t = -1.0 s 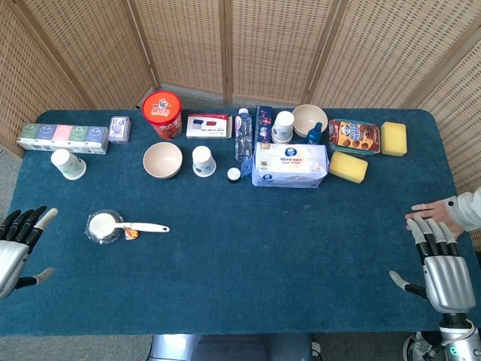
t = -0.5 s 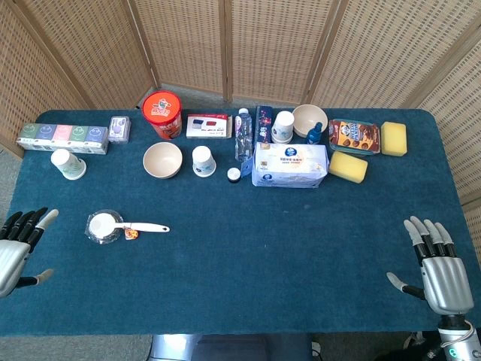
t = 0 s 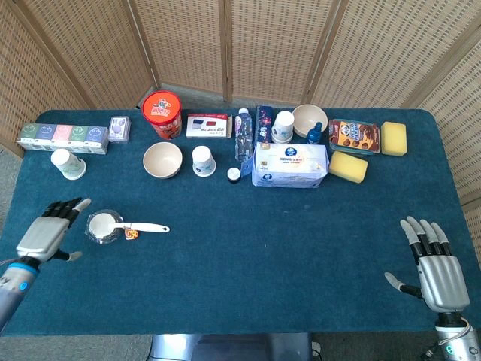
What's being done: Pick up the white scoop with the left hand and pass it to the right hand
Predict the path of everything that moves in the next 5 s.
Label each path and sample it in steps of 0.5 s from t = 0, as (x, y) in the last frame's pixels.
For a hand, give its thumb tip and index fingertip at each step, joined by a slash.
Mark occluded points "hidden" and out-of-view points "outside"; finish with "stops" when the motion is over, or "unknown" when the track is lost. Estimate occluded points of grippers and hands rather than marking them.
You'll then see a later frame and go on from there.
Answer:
white scoop with plastic-wrapped head: (119, 227) (120, 227) (123, 229) (128, 228) (150, 224) (204, 231) (249, 239) (265, 234) (273, 231) (278, 231) (279, 229)
left robot hand: (81, 253)/(90, 199) (97, 248)/(108, 197) (105, 246)/(115, 204) (110, 244)/(117, 207) (132, 239)/(141, 203) (184, 244)/(197, 206) (228, 251)/(242, 214) (243, 247)/(257, 209) (252, 245)/(264, 206) (258, 245)/(268, 206) (258, 245)/(269, 201)
right robot hand: (385, 273)/(401, 220) (385, 272)/(402, 220) (386, 273)/(402, 221) (381, 276)/(394, 222) (362, 277)/(368, 224) (338, 260)/(337, 206) (327, 252)/(323, 199) (320, 258)/(312, 205) (305, 259)/(295, 206) (298, 250)/(291, 210) (300, 243)/(295, 224)

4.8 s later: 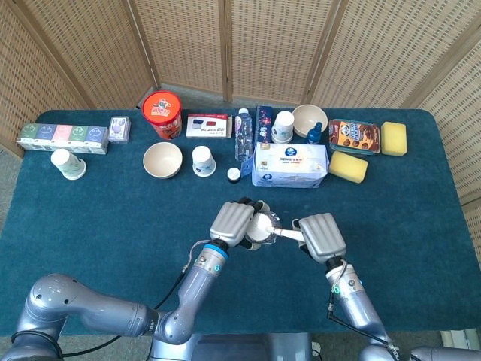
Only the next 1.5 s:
white scoop with plastic-wrapped head: (279, 231) (280, 226) (286, 226) (292, 226)
left robot hand: (259, 246)/(268, 207) (257, 244)/(269, 191) (243, 241)/(259, 187) (155, 218)/(167, 159)
right robot hand: (300, 244)/(294, 224) (301, 241)/(297, 223) (310, 241)/(305, 223) (316, 242)/(311, 224)

